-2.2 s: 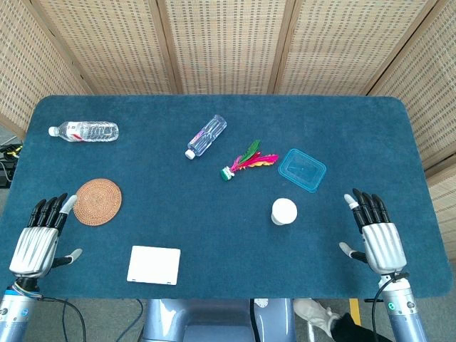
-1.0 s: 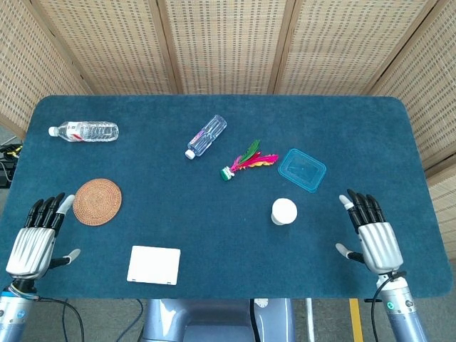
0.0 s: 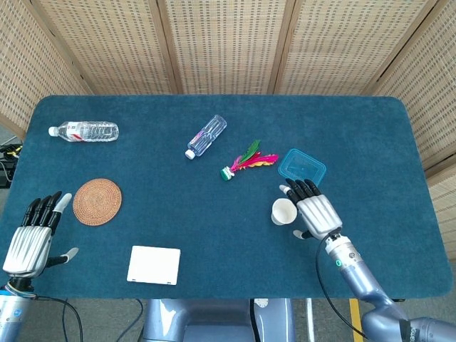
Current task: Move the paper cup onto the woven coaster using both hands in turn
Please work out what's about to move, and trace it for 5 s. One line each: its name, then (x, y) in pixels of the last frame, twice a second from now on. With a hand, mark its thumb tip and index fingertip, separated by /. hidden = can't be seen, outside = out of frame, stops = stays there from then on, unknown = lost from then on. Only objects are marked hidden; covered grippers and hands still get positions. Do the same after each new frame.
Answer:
white paper cup: (284, 212) (284, 212) (281, 217) (271, 220) (265, 217) (250, 214) (214, 211) (192, 209) (180, 205) (190, 197) (190, 197)
right robot hand: (295, 232)/(281, 187) (290, 230)/(277, 190) (291, 229)/(280, 198) (283, 228)/(274, 201) (278, 225)/(268, 198) (262, 223)/(253, 196) (226, 219)/(216, 193) (204, 215)/(194, 190) (192, 212)/(182, 188) (200, 208)/(186, 177) (225, 205)/(207, 164)

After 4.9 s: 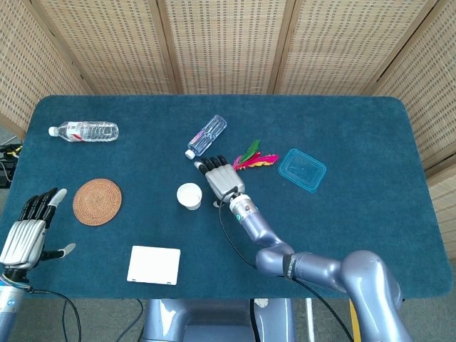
white paper cup: (190, 197) (190, 197) (190, 197) (190, 197) (190, 197) (190, 197) (190, 197) (189, 197) (173, 193) (136, 188) (90, 196)
left robot hand: (74, 245)/(65, 190) (76, 247)/(68, 192) (85, 249)/(80, 194) (122, 231)/(131, 179) (159, 215)/(181, 167) (174, 213)/(200, 171) (178, 213)/(202, 175) (177, 210)/(195, 181) (161, 206)/(176, 176) (123, 203)/(136, 172) (77, 211)/(86, 181)
right robot hand: (215, 204)/(197, 164) (285, 208)/(276, 162) (331, 237)/(331, 190) (345, 240)/(351, 193) (353, 237)/(364, 189) (359, 234)/(374, 187) (363, 232)/(381, 185) (362, 233)/(380, 185) (360, 233)/(377, 186) (357, 235)/(372, 187) (351, 237)/(363, 190)

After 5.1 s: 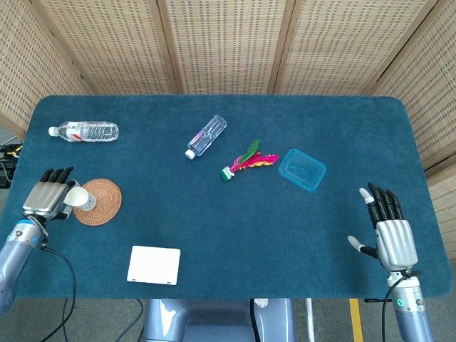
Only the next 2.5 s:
left robot hand: (68, 212)/(76, 183) (70, 209)/(77, 180) (78, 215)/(85, 170) (85, 209)/(80, 160) (89, 219)/(73, 167) (85, 240)/(76, 188)

